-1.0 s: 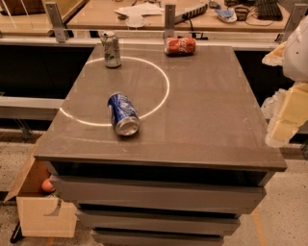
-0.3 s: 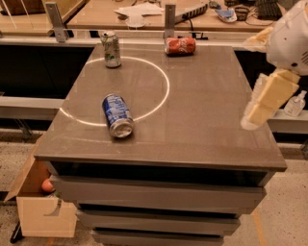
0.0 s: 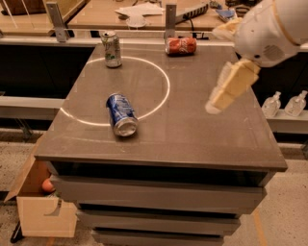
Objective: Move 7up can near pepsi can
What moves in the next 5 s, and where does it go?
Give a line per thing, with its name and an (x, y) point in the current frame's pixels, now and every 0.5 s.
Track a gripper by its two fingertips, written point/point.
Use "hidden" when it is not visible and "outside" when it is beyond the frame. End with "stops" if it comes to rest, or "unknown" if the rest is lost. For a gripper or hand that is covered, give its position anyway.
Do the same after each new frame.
silver and green 7up can: (111, 49) (111, 49) (111, 49) (111, 49) (111, 49) (111, 49) (111, 49) (111, 49) (111, 49) (113, 48) (119, 43)
robot gripper: (211, 110)/(214, 33) (183, 97)/(196, 32) (174, 94)/(191, 31) (170, 91)/(193, 32) (163, 77)/(194, 29) (143, 72)/(173, 30) (120, 70)/(149, 35) (108, 66)/(136, 36) (100, 61)/(123, 37) (103, 52)/(119, 38) (110, 48)/(126, 33)

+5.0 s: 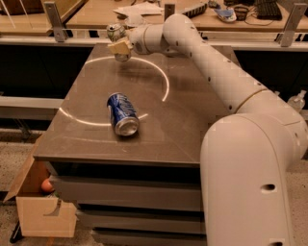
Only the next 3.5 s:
silver and green 7up can: (119, 43) (130, 45) (135, 58) (140, 70) (145, 83) (148, 90) (149, 94) (148, 94)
robot gripper: (110, 48)/(126, 33) (120, 51)/(137, 33) (126, 64)/(144, 43) (132, 77)/(150, 55) (136, 90)/(155, 68) (137, 99)/(156, 73) (138, 107)/(155, 71) (154, 105)/(181, 63)

